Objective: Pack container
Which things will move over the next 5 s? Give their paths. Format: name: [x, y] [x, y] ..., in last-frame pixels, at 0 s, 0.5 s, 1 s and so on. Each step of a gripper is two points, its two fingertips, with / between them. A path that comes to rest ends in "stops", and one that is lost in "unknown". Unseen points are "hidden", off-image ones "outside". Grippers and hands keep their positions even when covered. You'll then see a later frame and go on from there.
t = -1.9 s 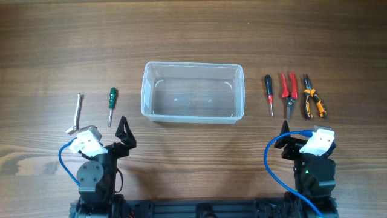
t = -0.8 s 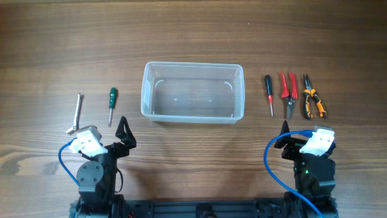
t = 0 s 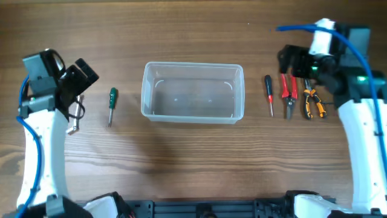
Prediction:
orange and black pliers: [313, 98] [313, 98] [313, 98] [313, 98] [312, 98] [312, 89] [313, 68] [286, 62] [219, 79] [202, 88] [203, 88]
robot's left gripper: [66, 88]/[91, 68] [57, 93]/[81, 73] stops
robot's right gripper: [280, 55]/[312, 59] [328, 76]/[359, 82] [310, 103]/[337, 108] [311, 101]/[335, 101] [311, 100]/[332, 98] [314, 99]/[328, 98] [315, 108]/[317, 109] [261, 49]/[264, 49] [213, 74]/[214, 71] [207, 82]/[207, 80] [214, 77]/[218, 69]

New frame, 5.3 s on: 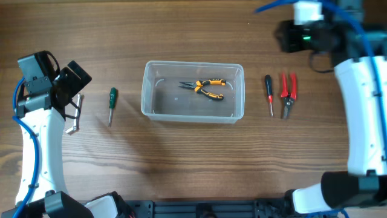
red-handled snips: [288, 94] [290, 94] [291, 94] [256, 86] [212, 76] [209, 100] [204, 108] stops
robot's right gripper: [282, 34]/[300, 33] [292, 83]/[304, 88] [297, 88]/[298, 88] [299, 56]/[300, 56] [203, 62]/[203, 60] [201, 94]/[201, 92] [205, 95]/[206, 92] [273, 59]/[287, 58] [267, 81]/[277, 82] [269, 89]/[276, 89] [272, 67]/[275, 67]

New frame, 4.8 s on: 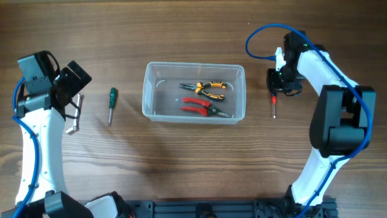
black and red screwdriver: [274, 96] hidden hidden hidden [181, 117] stops
green screwdriver: [112, 105] [112, 105] [112, 105] [112, 105] [112, 105] [112, 105] [112, 105] [112, 105] [112, 105] [111, 103] [107, 92]
robot's left gripper: [57, 93]/[81, 73] [57, 93]/[81, 73] [57, 93]/[81, 73] [57, 93]/[81, 73] [57, 93]/[81, 73] [57, 92]/[81, 71] [102, 100]/[129, 91] [95, 91]/[120, 92] [101, 98]/[120, 99] [108, 96]/[116, 97] [114, 97]/[115, 97]
robot's right gripper: [272, 90]/[275, 90] [214, 42]/[216, 39] [163, 100]/[163, 97] [161, 107]/[161, 104] [167, 103]/[170, 87] [278, 18]/[308, 12] [303, 38]/[333, 47] stops

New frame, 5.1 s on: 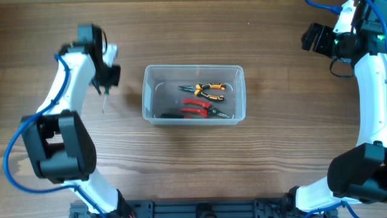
green screwdriver: [106, 91] hidden hidden [174, 99] [174, 99] [174, 99] [174, 99] [174, 99] [174, 99] [173, 97] [172, 93]
silver L-shaped socket wrench: hidden [76, 114] [76, 114] [76, 114] [76, 114] [76, 114] [82, 110] [94, 101] [128, 81] hidden hidden
robot's left gripper: [110, 85]/[111, 85] [188, 63]/[189, 65] [195, 97]/[195, 98] [179, 85]/[183, 92] [81, 67]/[103, 67] [67, 99]/[83, 96] [79, 98]/[80, 98] [101, 97]/[101, 97] [185, 78]/[185, 78] [187, 81]/[187, 85] [163, 21]/[188, 52]

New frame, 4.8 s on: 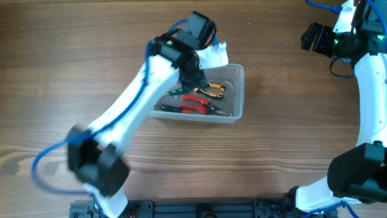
robot's left gripper: [190, 47]/[197, 78] [38, 49]/[76, 38] [23, 57]/[58, 40] [24, 57]/[59, 40] [24, 57]/[59, 40] [24, 57]/[59, 40] [24, 57]/[59, 40] [53, 67]/[93, 55] [83, 117]/[110, 104] [92, 131]/[118, 119] [93, 133]/[118, 121]
robot's right gripper: [302, 38]/[332, 47] [302, 38]/[332, 47] [298, 37]/[328, 46] [283, 61]/[329, 46] [262, 124]/[294, 116] [263, 124]/[294, 118] [273, 121]/[306, 119] stops

